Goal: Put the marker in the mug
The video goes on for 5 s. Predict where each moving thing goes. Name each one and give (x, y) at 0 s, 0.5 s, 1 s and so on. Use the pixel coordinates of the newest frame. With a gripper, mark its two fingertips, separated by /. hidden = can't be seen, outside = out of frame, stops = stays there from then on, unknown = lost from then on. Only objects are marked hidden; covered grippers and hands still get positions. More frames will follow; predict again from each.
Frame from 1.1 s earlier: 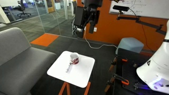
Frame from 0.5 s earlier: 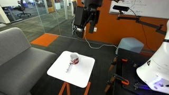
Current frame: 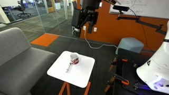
white marker: (68, 68) (68, 68) (68, 68) (68, 68) (68, 68) (68, 67) (67, 67) (63, 68) (52, 66) (57, 49) (68, 43)
gripper: (88, 33)/(77, 36) (81, 46)/(69, 50) (70, 60)/(58, 60) (69, 69)/(59, 68) (70, 68)/(60, 67) (70, 68)/(61, 67) (69, 69)/(64, 69) (65, 69)/(63, 69) (50, 70)/(47, 69) (57, 49)/(56, 48) (66, 45)/(65, 43)

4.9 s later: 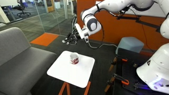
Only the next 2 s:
white marker: (67, 41) (70, 52) (71, 53) (73, 53) (75, 54)
gripper: (65, 44)/(64, 42) (68, 56)/(67, 54) (69, 56)/(68, 54) (71, 55)/(71, 53) (73, 57)/(72, 54)

